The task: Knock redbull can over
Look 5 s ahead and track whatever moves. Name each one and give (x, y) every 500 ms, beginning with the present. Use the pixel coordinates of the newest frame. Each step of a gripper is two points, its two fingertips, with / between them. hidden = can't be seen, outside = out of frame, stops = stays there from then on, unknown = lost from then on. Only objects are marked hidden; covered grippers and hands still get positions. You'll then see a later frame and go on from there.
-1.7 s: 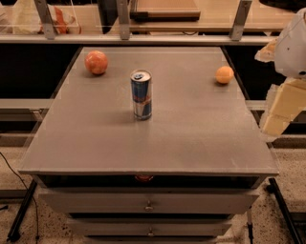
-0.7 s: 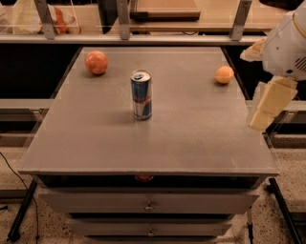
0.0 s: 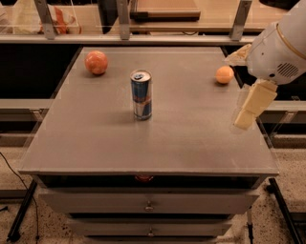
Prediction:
robot gripper with cream fingers: (237, 131)/(225, 61) (215, 126)/(206, 61) (195, 122)/(190, 63) (177, 121)/(177, 67) (164, 119)/(164, 69) (156, 119)/(154, 69) (149, 120)/(146, 70) (144, 122)/(140, 72) (140, 120)/(137, 75) (135, 114)/(133, 82) (135, 106)/(134, 91)

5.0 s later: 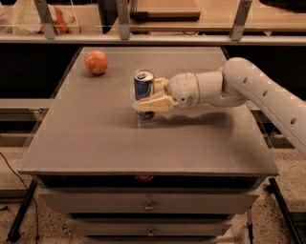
blue and silver Red Bull can: (144, 94) (149, 93) (157, 86) (163, 74) (155, 77) (140, 89) (124, 101) (126, 108) (133, 104) (138, 102) (139, 105)
robot gripper with cream fingers: (135, 106)/(134, 91) (141, 104)/(139, 89) (149, 97)/(147, 82) (157, 88)/(154, 72) (153, 91)/(147, 76) (142, 102)/(133, 88) (132, 112)/(119, 99) (136, 118)/(123, 105) (144, 111)/(131, 99) (152, 108)/(136, 94) (159, 112)/(132, 90)

